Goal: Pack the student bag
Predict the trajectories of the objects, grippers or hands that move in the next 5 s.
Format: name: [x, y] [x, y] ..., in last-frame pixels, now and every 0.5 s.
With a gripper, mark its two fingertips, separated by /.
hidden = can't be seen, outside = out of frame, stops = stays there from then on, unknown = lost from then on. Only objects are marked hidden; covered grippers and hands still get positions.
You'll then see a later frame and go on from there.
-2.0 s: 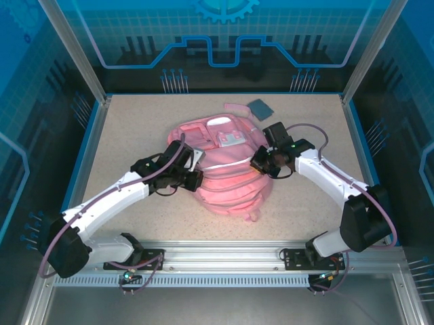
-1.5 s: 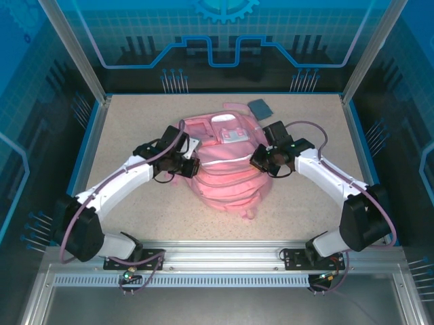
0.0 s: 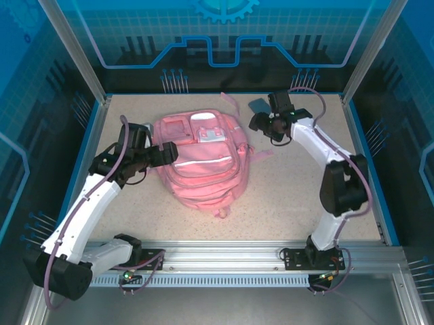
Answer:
dark teal wallet: [260, 110] [260, 110] [261, 110] [262, 113] [267, 128] [272, 156] [271, 178] [270, 180] [264, 190] stops
robot's left gripper: [147, 156]/[172, 151] [152, 154]/[175, 148] [153, 154]/[176, 148] [154, 155]/[177, 148] [156, 157]/[178, 151] [157, 159]/[179, 153] [159, 161]/[180, 154] stops
robot's right gripper: [253, 127]/[268, 134] [247, 110]/[257, 115] [249, 106]/[259, 112] [253, 106]/[264, 113] [258, 120]/[269, 128] [267, 157]/[280, 166] [261, 166]/[277, 172] [259, 166]/[277, 170] [249, 181]/[267, 184] [250, 187]/[262, 183] [250, 193]/[262, 189]

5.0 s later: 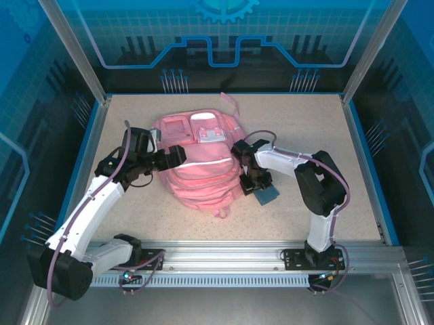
dark teal wallet: [264, 192] [257, 180] [249, 169] [239, 157] [219, 144] [212, 139] [213, 140] [223, 143] [242, 149] [251, 151] [251, 152]
robot's left gripper: [161, 161]/[183, 155] [161, 160]/[183, 154] [162, 161]/[183, 154] [181, 155]/[196, 146] [206, 149]/[214, 136] [203, 145]/[210, 131] [205, 142]/[208, 135] [204, 146]/[208, 139] [189, 155]/[208, 155] [198, 166]/[216, 174] [198, 168]/[213, 177]
robot's right gripper: [250, 193]/[262, 189] [260, 189]/[268, 186] [263, 182]/[265, 181] [236, 153]/[237, 154] [218, 138]/[219, 139] [217, 134]/[218, 135] [214, 134]/[215, 137] [216, 143]/[217, 145] [244, 151]/[246, 152] [250, 152]/[252, 154] [250, 152]/[252, 153]

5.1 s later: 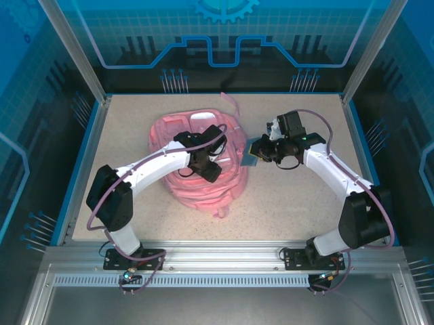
dark teal wallet: [251, 152] [249, 152] [249, 152] [250, 152] [247, 153] [243, 154] [236, 154] [228, 151] [219, 149] hidden hidden
robot's left gripper: [199, 167]/[212, 175] [195, 153]/[197, 154] [199, 162]/[211, 171] [199, 168]/[208, 177] [203, 166]/[206, 169] [205, 161]/[206, 162] [217, 137]/[218, 137] [220, 135]/[221, 135] [221, 135]/[222, 135] [218, 134]/[226, 135] [173, 151]/[193, 150]
robot's right gripper: [250, 152]/[252, 153] [250, 152]/[251, 153] [249, 153]/[251, 154] [250, 152]/[252, 153] [250, 153]/[252, 154] [250, 153]/[252, 154] [232, 153]/[234, 154] [220, 145]/[227, 152] [224, 153]/[227, 155] [234, 154]/[240, 158] [252, 153]/[268, 162]

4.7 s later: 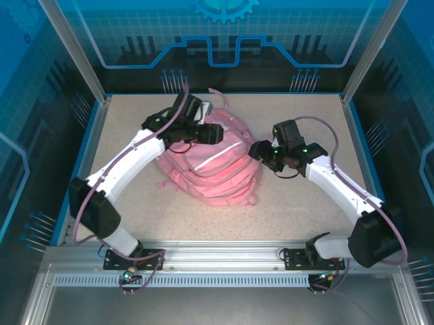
robot's left gripper: [205, 134]/[220, 135] [168, 163]/[189, 164] [182, 167]/[195, 171] [188, 172]/[200, 175] [191, 178]/[197, 180] [191, 179]/[191, 179] [204, 189]/[205, 189] [206, 184]/[216, 186] [175, 170]/[192, 165] [184, 177]/[195, 170] [188, 175]/[191, 173]
robot's right gripper: [251, 154]/[261, 161] [249, 152]/[265, 160] [241, 154]/[258, 161] [240, 155]/[257, 161] [239, 156]/[256, 163] [231, 166]/[248, 172] [220, 175]/[232, 181] [226, 171]/[239, 176] [210, 187]/[221, 183] [211, 189]/[214, 188] [217, 184]/[217, 184]

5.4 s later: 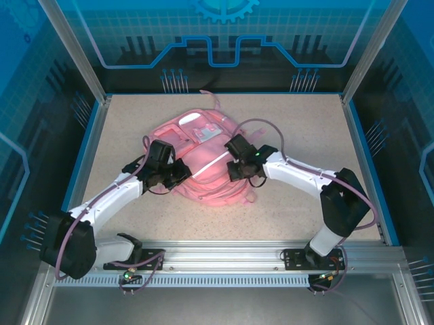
pink backpack: [201, 157] [190, 158] [181, 159] [178, 158] [178, 158] [177, 158] [186, 158] [205, 159] stops
robot's left gripper: [188, 175]/[189, 175] [164, 177]/[172, 170] [147, 183]/[157, 171] [158, 180]/[163, 172] [159, 176]/[160, 176] [160, 177]/[161, 177] [156, 181]/[167, 170] [129, 162]/[149, 147] [111, 167]/[135, 155] [112, 168]/[135, 158] [130, 157]/[152, 153]
robot's right gripper: [236, 171]/[237, 171] [224, 172]/[225, 172] [186, 180]/[186, 180] [183, 181]/[183, 181] [200, 177]/[200, 177] [206, 166]/[206, 166] [229, 161]/[229, 161] [249, 146]/[271, 147] [288, 136]/[313, 141] [286, 155]/[311, 156] [289, 153]/[313, 152]

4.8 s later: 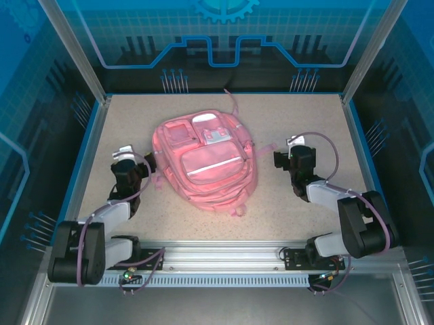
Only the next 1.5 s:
robot's left gripper: [123, 161]/[146, 154] [133, 157]/[156, 153] [136, 155]/[159, 153] [136, 152]/[159, 150]

